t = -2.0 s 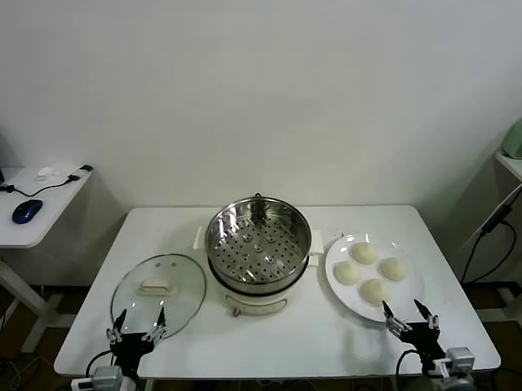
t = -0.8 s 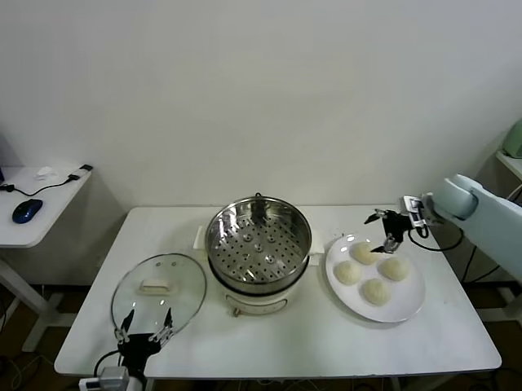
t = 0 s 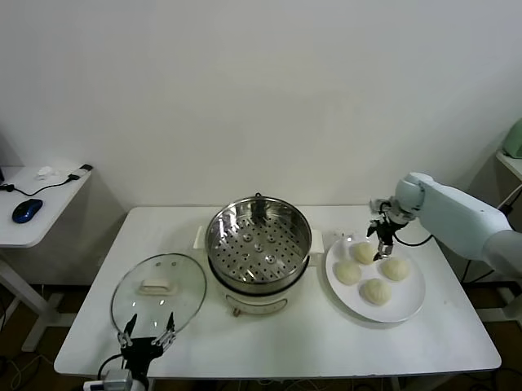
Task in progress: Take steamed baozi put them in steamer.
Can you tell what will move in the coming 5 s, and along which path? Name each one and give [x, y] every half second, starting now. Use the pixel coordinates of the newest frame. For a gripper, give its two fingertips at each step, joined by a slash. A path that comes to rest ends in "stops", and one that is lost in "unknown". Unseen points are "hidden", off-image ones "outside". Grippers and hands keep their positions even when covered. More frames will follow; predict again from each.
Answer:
white steamed baozi: [365, 253] [364, 253] [356, 229] [317, 228] [278, 226] [260, 226] stops
robot's right gripper: [369, 239]/[374, 263] [366, 244]/[368, 259] [347, 206]/[351, 220] [268, 204]/[284, 216] [256, 220]/[274, 226] [251, 222]/[272, 227] [256, 206]/[284, 218] [350, 206]/[371, 232] [367, 248]/[375, 276] [352, 258]/[355, 285] [348, 262]/[350, 281]

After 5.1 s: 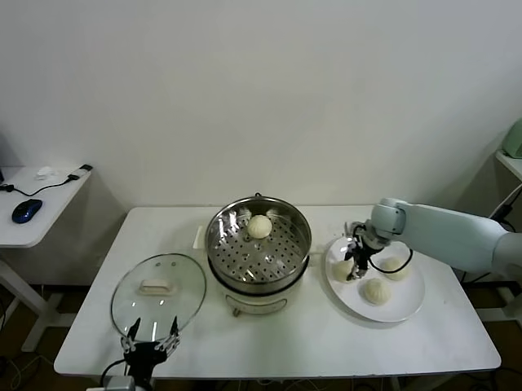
white steamed baozi: [345, 271] [333, 230] [272, 209] [238, 235] [229, 244] stops
white steamed baozi: [376, 291] [376, 291] [376, 291] [376, 291] [376, 291] [376, 291] [376, 291] [376, 291] [376, 291] [375, 290] [356, 241]
robot's right gripper: [348, 261]/[350, 279] [337, 200]/[339, 219] [265, 206]/[266, 227] [240, 227]/[240, 248] [234, 229]/[233, 257] [288, 208]/[294, 236] [373, 241]/[384, 271] [382, 270]/[390, 299] [379, 276]/[385, 304] [377, 278]/[381, 300] [353, 208]/[362, 229]

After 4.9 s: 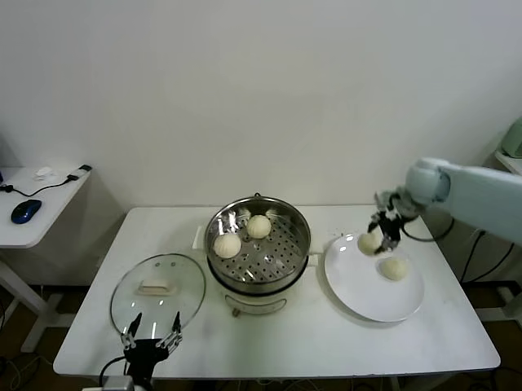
white steamed baozi: [370, 244] [297, 229] [263, 260] [256, 268] stops
white steamed baozi: [395, 268] [395, 268] [395, 268] [395, 268] [395, 268] [394, 268] [394, 268] [392, 269] [389, 260] [357, 229] [301, 215]
robot's left gripper: [140, 315]/[177, 313] [139, 315]/[176, 313] [135, 319]/[172, 316] [134, 320]/[171, 317] [136, 317]/[173, 315] [136, 314]/[173, 312] [134, 321]/[172, 319] [132, 325]/[170, 323] [133, 326]/[171, 323] [137, 319]/[174, 317] [138, 314]/[176, 313]
robot's right gripper: [366, 226]/[373, 247] [282, 211]/[302, 229] [251, 258]/[277, 266] [241, 267]/[271, 274] [271, 228]/[301, 242] [379, 211]/[398, 238] [400, 241]/[410, 267] [393, 255]/[401, 280] [392, 258]/[398, 278] [360, 210]/[366, 231] [293, 205]/[297, 229]

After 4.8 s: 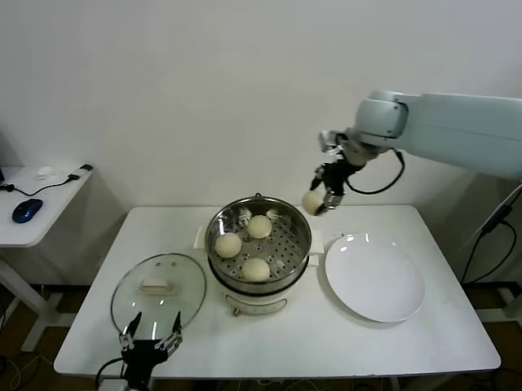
white steamed baozi: [314, 202] [281, 235] [281, 245] stops
robot's left gripper: [140, 314]/[178, 313] [136, 315]/[174, 313] [136, 316]/[174, 314] [134, 315]/[173, 313] [138, 307]/[176, 305] [139, 287]/[176, 289] [124, 275]/[163, 281] [121, 282]/[148, 296] [137, 281]/[151, 297] [146, 275]/[156, 290] [148, 272]/[154, 284]
robot's right gripper: [312, 194]/[317, 217] [281, 226]/[285, 249] [281, 238]/[285, 260] [273, 221]/[278, 248] [300, 153]/[288, 178] [351, 166]/[326, 181] [405, 230]/[376, 234] [411, 272]/[380, 272] [416, 286]/[385, 284] [420, 289]/[388, 287] [420, 288]/[388, 287]

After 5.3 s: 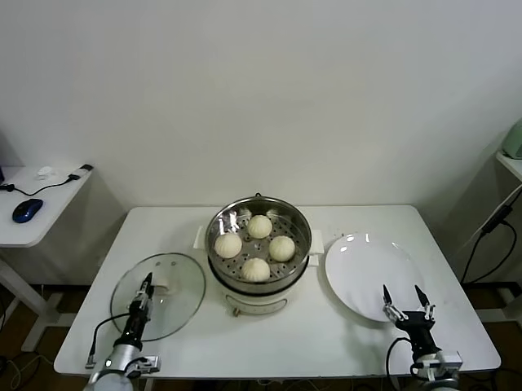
glass lid with white handle: [158, 296] [150, 293] [138, 268] [171, 242] [229, 238] [264, 236] [261, 240] stops
robot's left gripper: [150, 274]/[153, 281] [148, 279]/[149, 280] [120, 250]/[121, 252] [155, 218]/[157, 220] [215, 214]/[216, 216] [253, 211]/[254, 213] [256, 215]/[256, 217] [255, 217]/[255, 219] [253, 215]/[254, 223] [244, 208]/[255, 230] [155, 213]/[192, 225]

